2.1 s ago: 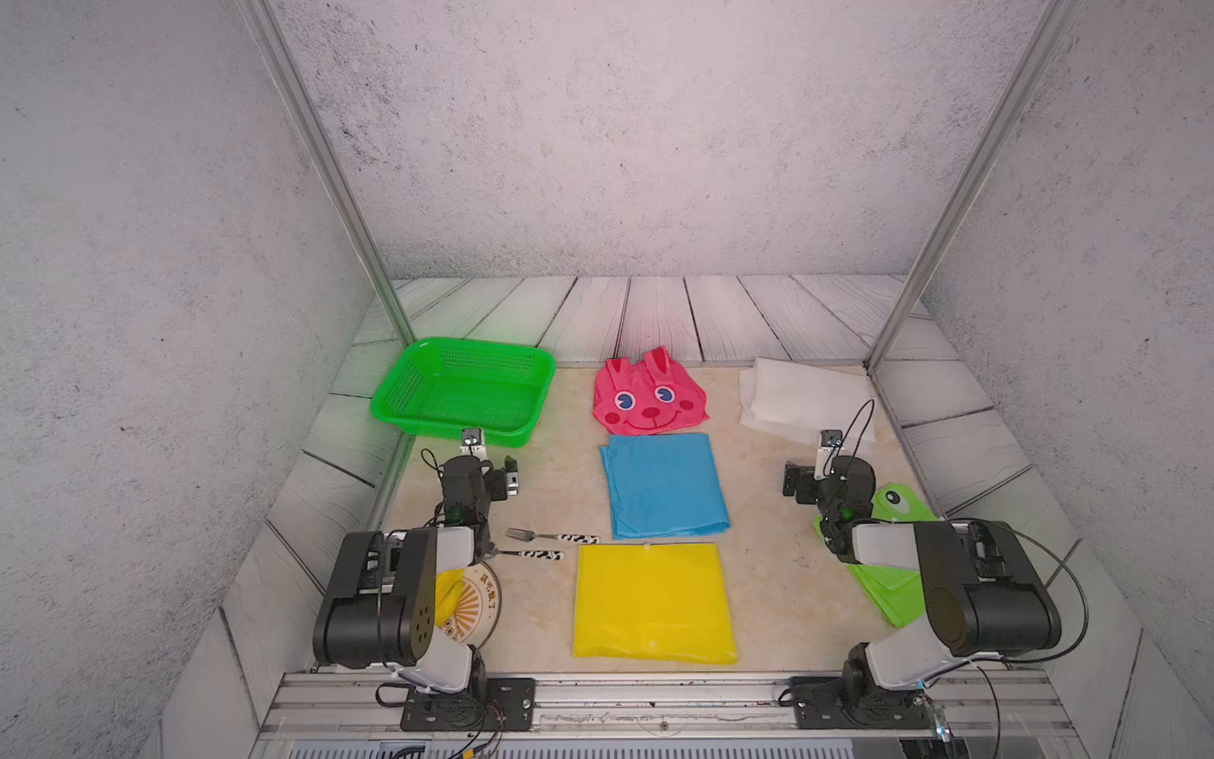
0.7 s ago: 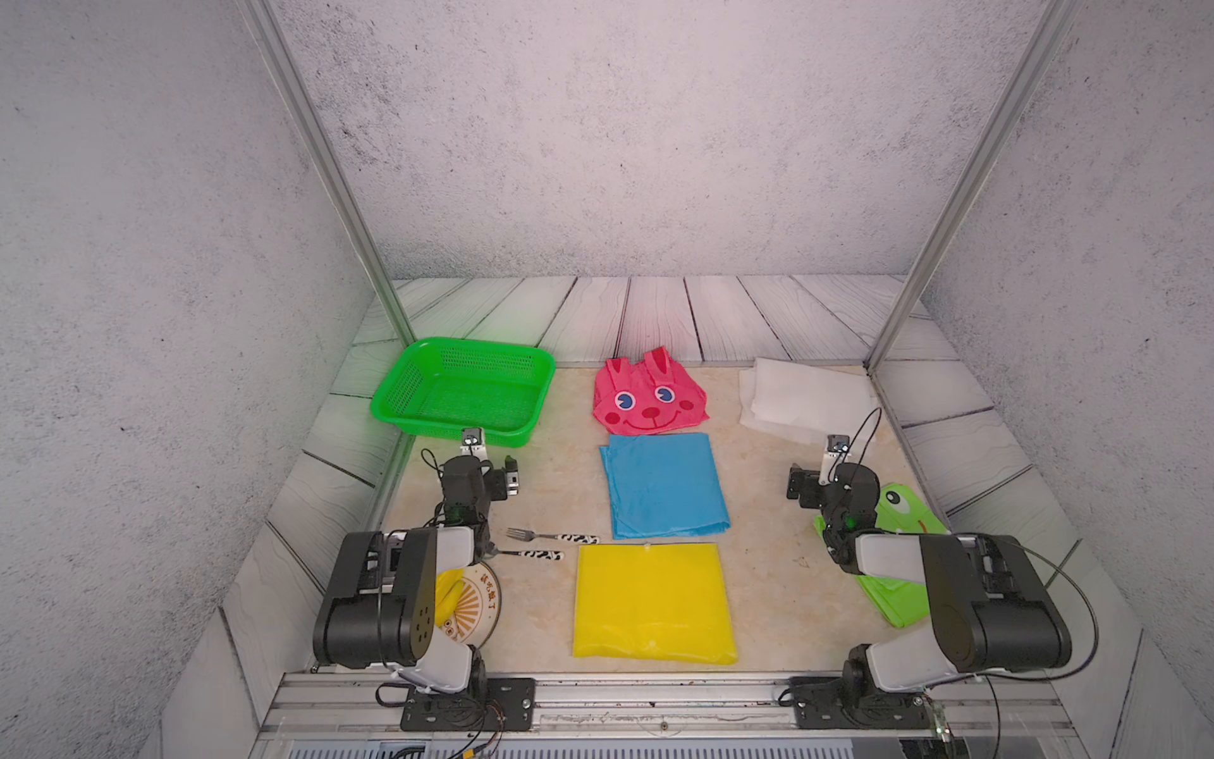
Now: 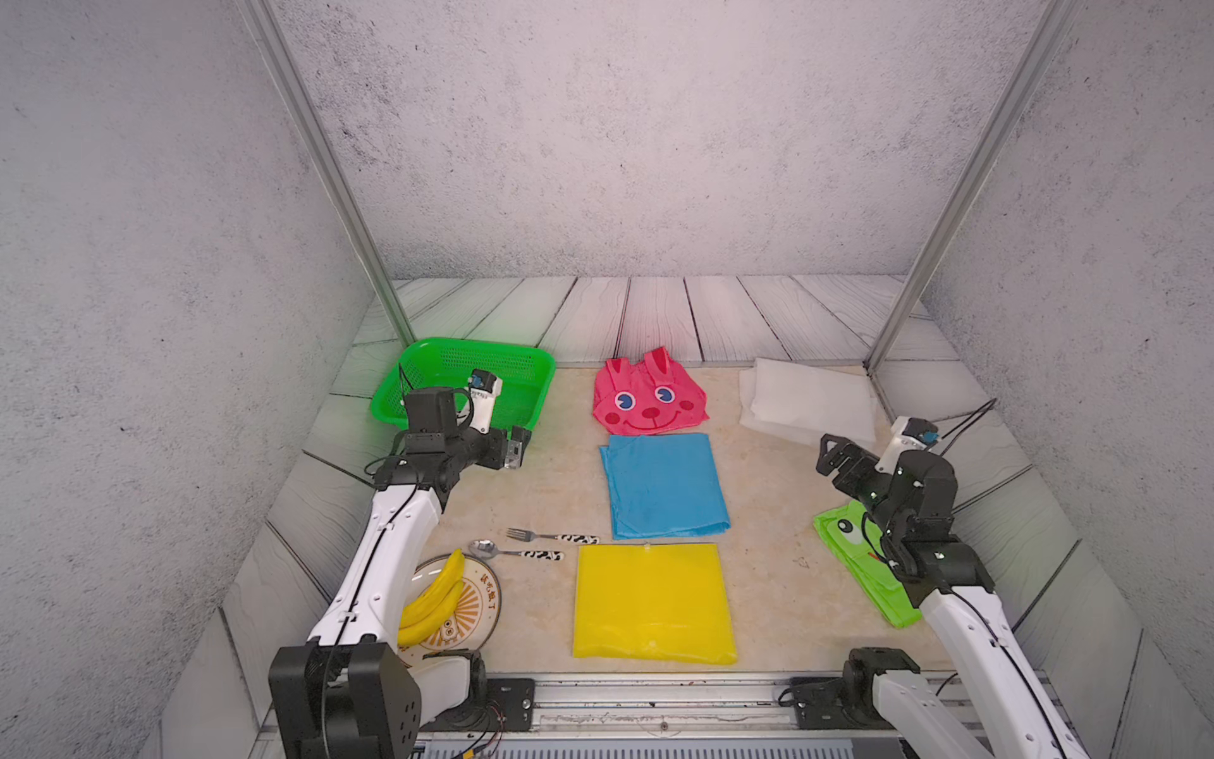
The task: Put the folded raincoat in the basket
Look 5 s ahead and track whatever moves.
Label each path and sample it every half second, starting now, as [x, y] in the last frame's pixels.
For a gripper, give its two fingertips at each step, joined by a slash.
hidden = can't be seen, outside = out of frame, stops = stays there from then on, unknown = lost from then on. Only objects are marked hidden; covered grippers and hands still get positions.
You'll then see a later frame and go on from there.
blue folded raincoat: [664, 484] [664, 484] [664, 484] [664, 484] [663, 483] [667, 480] [690, 474] [716, 480] [746, 486] [773, 494] [778, 498]
green plastic basket: [465, 389] [465, 389] [465, 389] [465, 389] [466, 388] [467, 387] [467, 387] [467, 387] [476, 392] [492, 399] [508, 410]
robot's left gripper: [481, 423]/[529, 434] [481, 435]/[527, 442] [497, 432]/[541, 441] [496, 436]/[538, 443] [501, 439]/[543, 447] [516, 438]/[555, 449] [535, 436]/[569, 449] [521, 395]/[560, 416] [537, 417]/[570, 434] [565, 437]/[596, 449] [592, 458]/[622, 469]
robot's right gripper: [824, 437]/[865, 461] [746, 480]/[787, 492] [705, 465]/[741, 476] [711, 507]/[742, 530] [705, 508]/[718, 523] [710, 499]/[710, 500] [724, 469]/[724, 469] [740, 468]/[740, 468] [786, 474]/[786, 474] [800, 500]/[818, 520] [819, 519]/[854, 554]

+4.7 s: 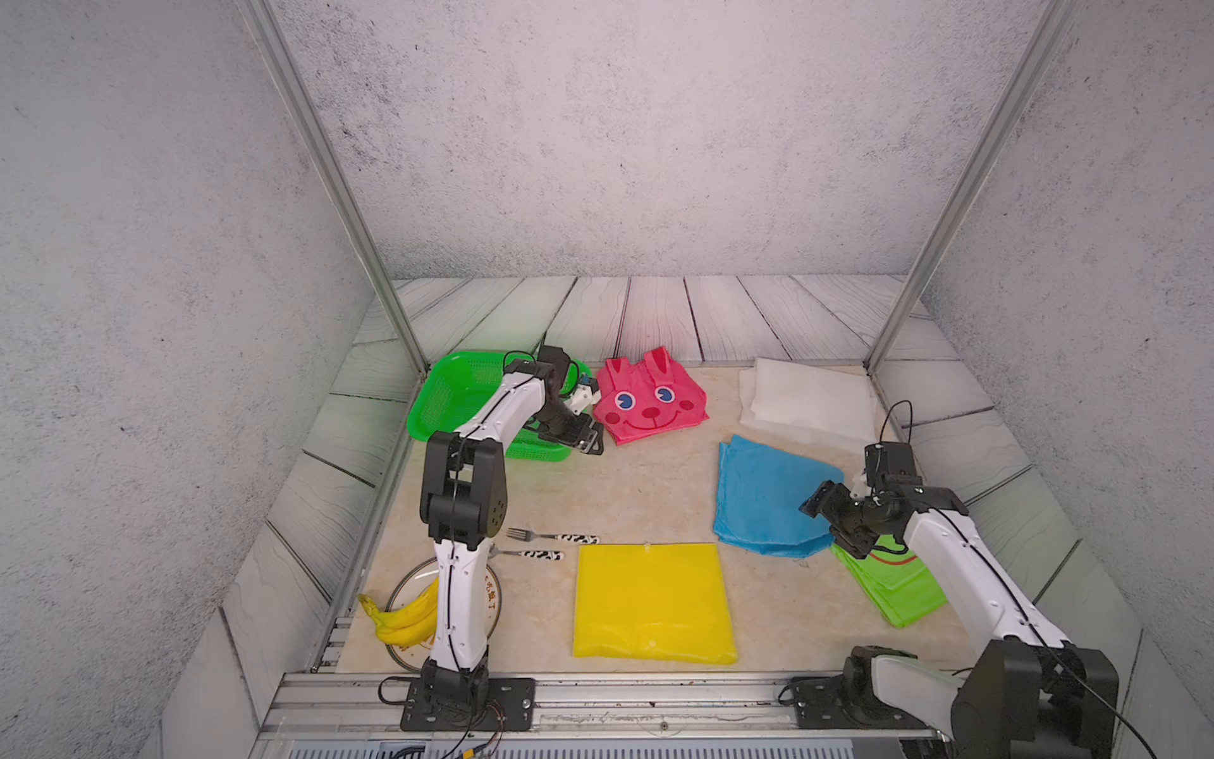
blue folded raincoat: [778, 497] [779, 499] [780, 501] [780, 501] [771, 493] [763, 484] [755, 476] [742, 476] [739, 481] [736, 483] [698, 448]
green plastic basket: [499, 402] [514, 416] [526, 428] [531, 436] stops
robot's left gripper: [571, 443]/[602, 453] [601, 462]/[630, 474] [600, 472]/[629, 483] [602, 483]/[630, 496] [604, 475]/[631, 492] [635, 447]/[656, 478] [665, 457]/[664, 510] [689, 470]/[684, 519] [714, 471]/[712, 503] [711, 485]/[710, 489] [682, 423]/[683, 428]
robot's right gripper: [801, 506]/[829, 535] [814, 518]/[843, 559] [753, 508]/[769, 551] [751, 519]/[761, 560] [762, 538]/[762, 538] [755, 500]/[755, 500] [738, 489]/[738, 489] [734, 482]/[734, 482] [737, 474]/[737, 474] [749, 465]/[752, 476] [758, 422]/[775, 456]

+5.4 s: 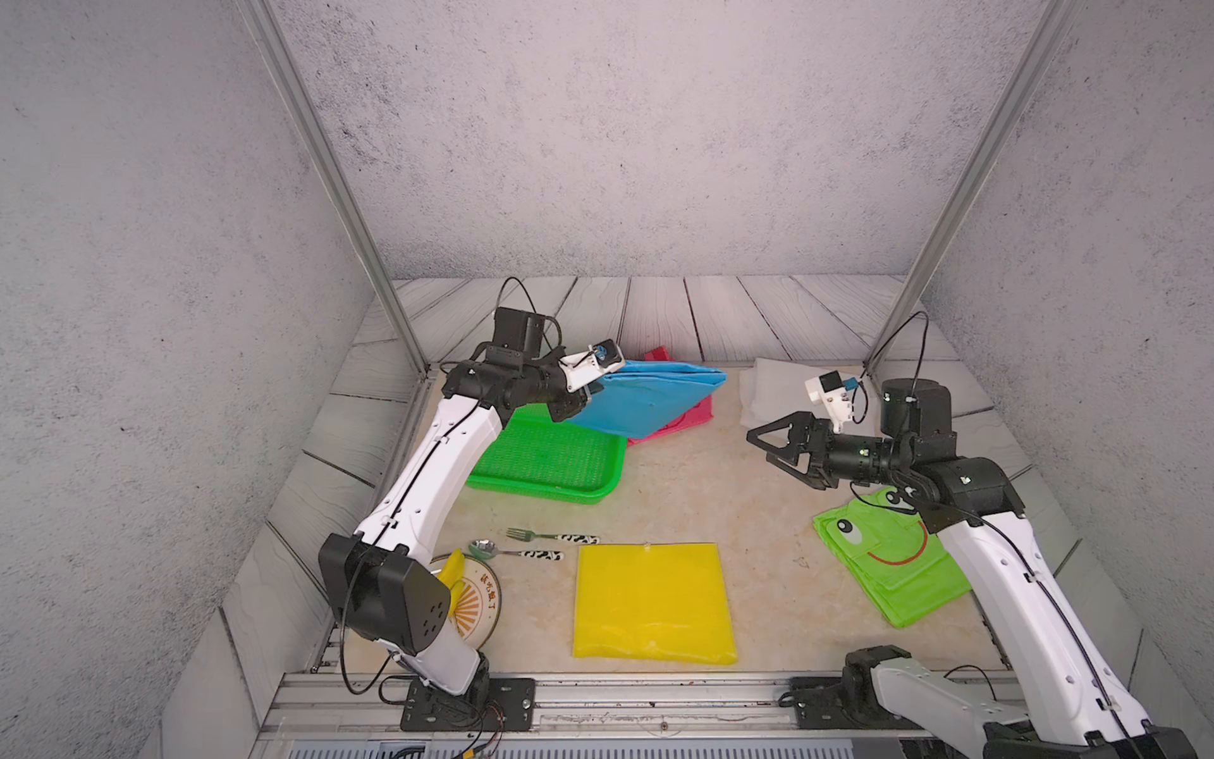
blue folded raincoat: [645, 397] [558, 364] [522, 327] [530, 359] [528, 387] [530, 415] [533, 441] stops
robot's left gripper: [598, 382]/[600, 387] [519, 338]/[522, 342] [499, 294]/[501, 298] [516, 348]/[518, 352] [509, 383]/[511, 387] [512, 441]/[514, 444] [517, 436]/[539, 467] [519, 422]/[546, 448] [520, 437]/[548, 450] [519, 445]/[548, 460] [518, 451]/[547, 468]
robot's right gripper: [749, 436]/[767, 455] [741, 445]/[759, 460] [741, 447]/[760, 462] [742, 447]/[762, 463] [744, 452]/[764, 468] [744, 446]/[761, 465] [743, 446]/[760, 465] [679, 449]/[706, 470] [682, 417]/[714, 435] [698, 398]/[721, 416] [690, 392]/[703, 404]

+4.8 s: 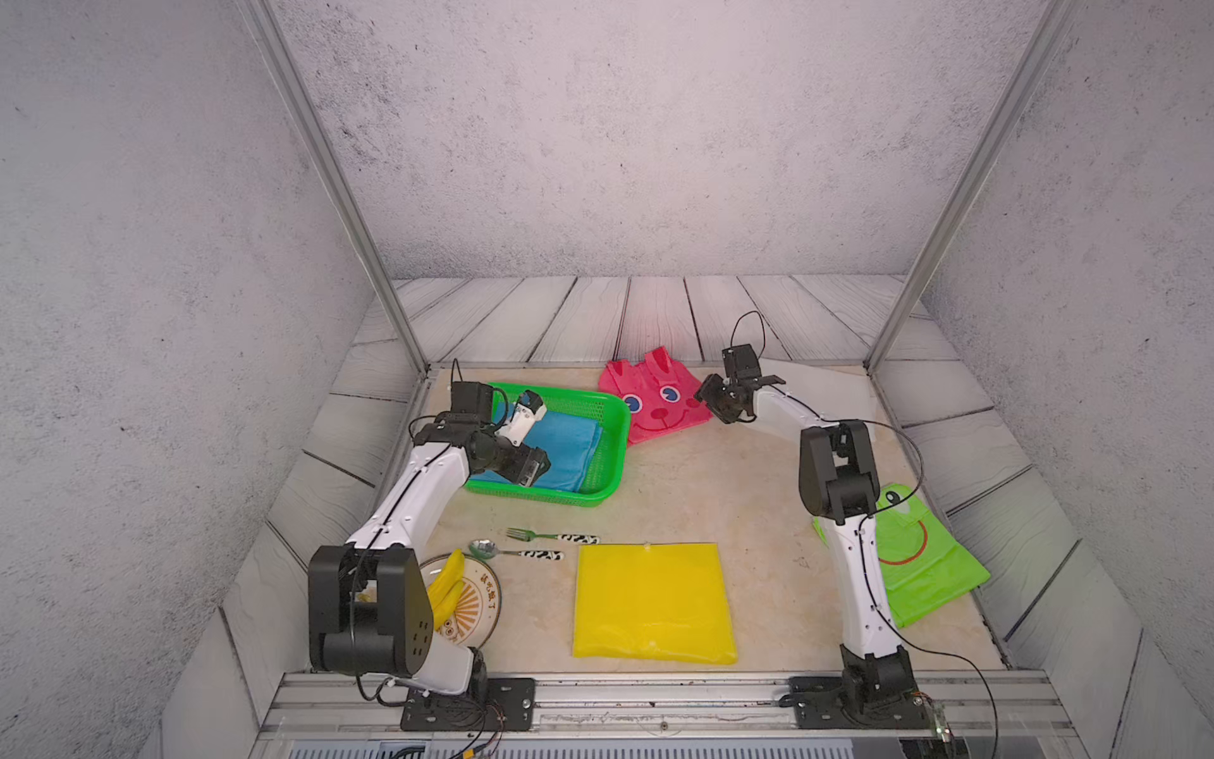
pink bunny raincoat: [654, 397] [654, 398] [668, 411] [684, 429] [687, 440] stops
robot's left gripper: [519, 450]/[548, 466] [519, 452]/[547, 469] [526, 454]/[553, 471] [552, 451]/[576, 472] [581, 423]/[605, 443] [630, 425]/[651, 448] [659, 424]/[682, 441] [665, 430]/[687, 448] [660, 443]/[682, 460] [659, 450]/[681, 465] [660, 454]/[682, 468]
robot's right gripper: [692, 389]/[708, 404] [696, 404]/[700, 408] [712, 430]/[712, 430] [740, 472]/[741, 472] [703, 460]/[712, 469] [721, 461]/[739, 478] [729, 470]/[744, 480] [739, 474]/[739, 474] [740, 462]/[750, 468] [731, 486]/[745, 500] [718, 480]/[728, 492]

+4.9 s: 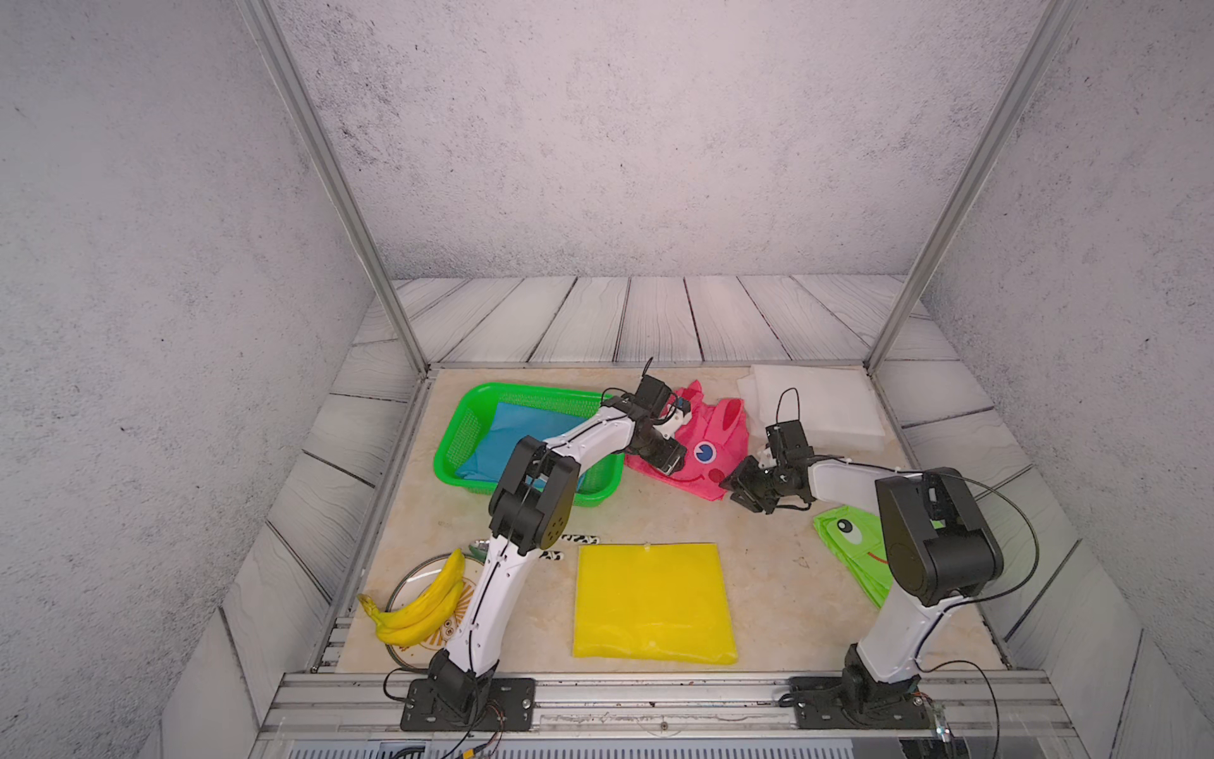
pink bunny raincoat: [689, 442] [689, 442] [689, 448] [696, 455] [701, 457] [706, 456] [692, 414] [622, 355] [573, 370] [554, 385] [551, 395]
robot's left gripper: [660, 453]/[682, 467] [660, 455]/[683, 469] [667, 466]/[686, 482] [683, 474]/[686, 509] [681, 484]/[677, 518] [681, 472]/[681, 476] [659, 411]/[660, 414] [585, 344]/[587, 348] [546, 358]/[547, 361] [530, 396]/[531, 399] [528, 425]/[528, 429]
robot's right gripper: [720, 483]/[731, 495] [710, 474]/[717, 483] [714, 484]/[714, 484] [717, 484]/[718, 485] [717, 479]/[718, 480] [722, 464]/[730, 478] [741, 453]/[760, 470] [741, 445]/[760, 457] stops

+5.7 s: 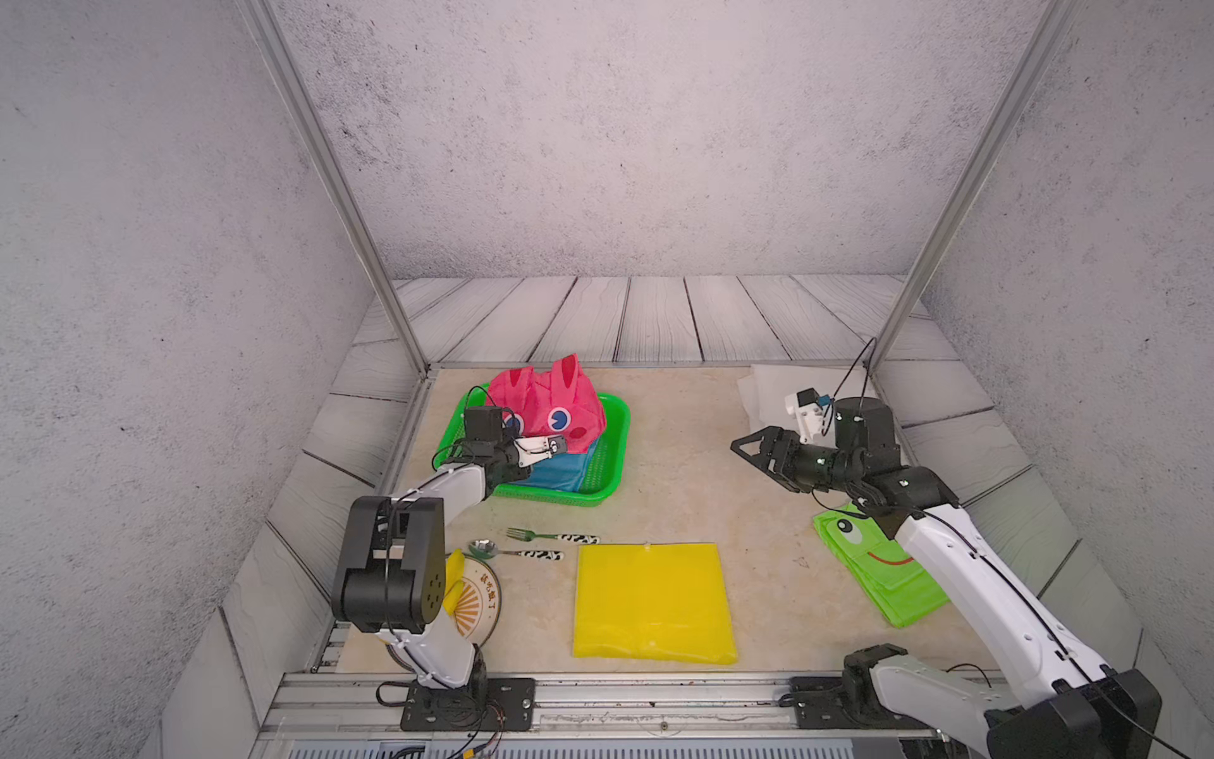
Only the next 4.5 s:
blue folded raincoat: [531, 450] [527, 454] [527, 454] [527, 454] [527, 454] [527, 454] [527, 454] [527, 454] [532, 454] [570, 447]
pink bunny raincoat: [546, 408] [550, 416] [548, 424] [544, 442] [540, 448] [537, 448] [537, 448] [537, 448] [541, 448] [581, 439]
green plastic basket: [533, 444] [533, 446] [533, 446] [533, 446] [533, 446] [533, 446] [533, 446] [533, 446] [537, 446] [577, 439]
robot's left gripper: [526, 444]/[527, 447] [526, 448]/[526, 452] [519, 439]/[523, 467] [515, 435]/[520, 474] [510, 446]/[512, 485] [529, 428]/[539, 445] [529, 473]/[537, 477] [524, 480]/[534, 484] [530, 473]/[542, 476] [537, 458]/[550, 462]
robot's right gripper: [732, 446]/[750, 459] [732, 446]/[751, 460] [732, 446]/[751, 460] [728, 448]/[747, 463] [711, 450]/[731, 464] [700, 453]/[722, 466] [697, 457]/[719, 470] [633, 457]/[662, 466] [612, 460]/[628, 464] [659, 447]/[667, 447]

